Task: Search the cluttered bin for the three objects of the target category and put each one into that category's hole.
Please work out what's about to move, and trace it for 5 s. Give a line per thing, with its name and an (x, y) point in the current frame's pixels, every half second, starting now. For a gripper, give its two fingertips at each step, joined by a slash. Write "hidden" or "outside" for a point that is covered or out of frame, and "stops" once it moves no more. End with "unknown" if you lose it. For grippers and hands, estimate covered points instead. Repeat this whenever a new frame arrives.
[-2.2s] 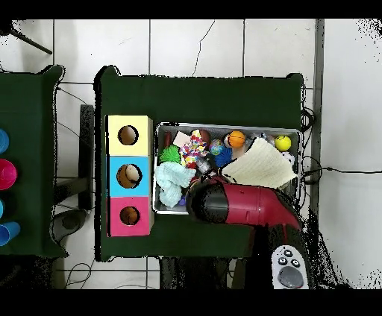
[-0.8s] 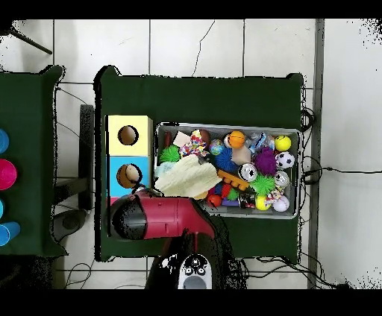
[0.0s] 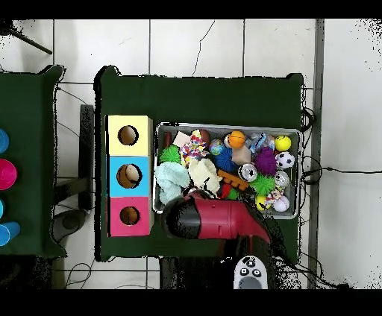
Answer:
gripper: (210, 194)/(210, 194) (208, 189)/(208, 189) (202, 189)/(202, 189) (193, 184)/(203, 189) (193, 182)/(203, 187) (196, 179)/(207, 185) (200, 175)/(210, 182) (201, 175)/(212, 182) (218, 177)/(229, 183) (233, 183)/(244, 189) (248, 191)/(259, 197)

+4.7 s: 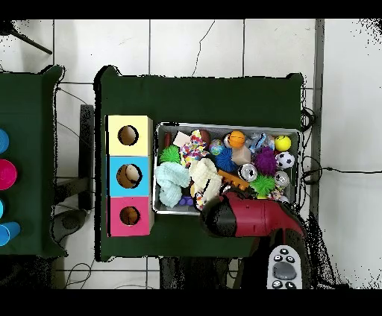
cream knitted cloth: (207, 182) (207, 182) (207, 182) (207, 182) (207, 182) (207, 182) (206, 182) (201, 183) (193, 185) stops
green spiky ball: (263, 185) (263, 185) (262, 185) (262, 184) (262, 179) (261, 175) (258, 172) (241, 171) (227, 174) stops
purple spiky ball: (266, 161) (266, 161) (266, 161) (266, 161) (264, 159) (262, 155) (261, 153) (257, 157) (251, 166) (254, 167) (256, 168)
wooden cube: (241, 156) (241, 156) (241, 156) (241, 156) (240, 155) (238, 155) (235, 155) (224, 152) (232, 154) (235, 154) (238, 154)
small orange basketball: (236, 139) (236, 139) (236, 139) (236, 139) (235, 137) (234, 137) (232, 137) (224, 135) (234, 137) (240, 138) (243, 138)
small soccer ball: (285, 160) (285, 160) (285, 160) (285, 159) (283, 157) (289, 151) (290, 150) (290, 152) (281, 161) stops
silver drink can: (248, 173) (248, 173) (248, 173) (247, 172) (244, 172) (240, 172) (236, 172) (223, 169) (213, 165) (212, 163) (211, 162)
long orange toy brick: (233, 180) (233, 180) (233, 180) (233, 180) (233, 180) (233, 180) (233, 181) (221, 183) (212, 183) (214, 182) (216, 182)
gripper: (239, 186)/(250, 192) (253, 193)/(263, 199) (265, 195)/(276, 200) (270, 192)/(280, 197) (271, 183)/(281, 188) (267, 177)/(276, 181) (258, 174)/(264, 180) (231, 180)/(238, 187) (221, 183)/(229, 189) (227, 186)/(238, 190) (235, 187)/(245, 193)

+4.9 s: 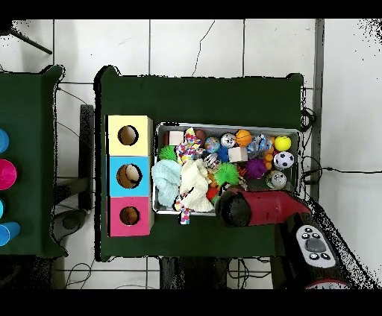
purple spiky ball: (256, 168) (256, 168) (256, 168) (256, 168) (256, 168) (256, 168) (257, 168) (257, 169) (257, 171) (256, 176) (255, 177)
gripper: (233, 187)/(243, 192) (243, 194)/(252, 203) (241, 189)/(250, 198) (233, 180)/(242, 187) (227, 171)/(237, 176) (236, 163)/(245, 169) (239, 161)/(248, 167) (239, 162)/(248, 167) (239, 173)/(246, 181) (235, 180)/(240, 185) (234, 179)/(234, 179)

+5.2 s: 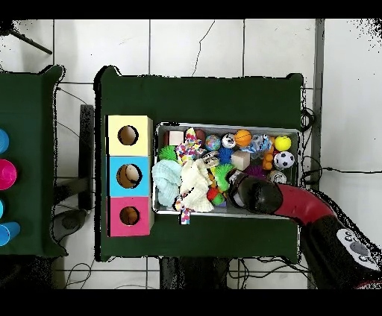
green spiky ball: (225, 176) (224, 172) (224, 170) (244, 170) (265, 179) (275, 182) (277, 183) (276, 185) (274, 186) hidden hidden
gripper: (234, 178)/(234, 178) (234, 171)/(234, 171) (239, 170)/(239, 170) (255, 172)/(255, 172) (279, 181)/(279, 181) (286, 186)/(286, 186) (280, 184)/(290, 190) (279, 181)/(290, 188) (283, 176)/(294, 183) (267, 165)/(277, 173) (247, 161)/(256, 169)

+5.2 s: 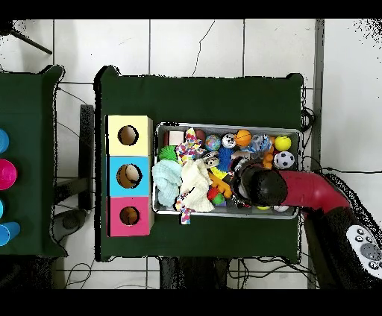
gripper: (239, 162)/(248, 169) (225, 164)/(235, 170) (223, 174)/(233, 179) (230, 180)/(241, 185) (235, 179)/(245, 183) (237, 174)/(247, 179) (239, 174)/(249, 178) (244, 175)/(255, 180) (248, 181)/(258, 187) (242, 179)/(251, 185) (239, 176)/(249, 182)

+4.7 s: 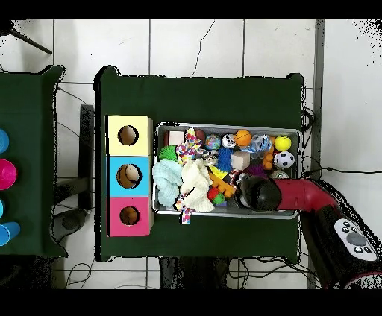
green spiky ball: hidden hidden (276, 187) (276, 188) (275, 191) (275, 194) (274, 194) (271, 192) hidden (261, 179) (260, 180)
purple spiky ball: (256, 176) (256, 175) (258, 173) (257, 173) hidden hidden hidden hidden (255, 171) (250, 172) (235, 185)
gripper: (240, 177)/(250, 183) (238, 174)/(247, 179) (240, 165)/(250, 168) (241, 161)/(251, 164) (244, 164)/(252, 171) (240, 166)/(244, 170) (241, 166)/(242, 167) (248, 164)/(250, 165) (262, 164)/(263, 165) (253, 166)/(254, 167) (231, 189)/(233, 190)

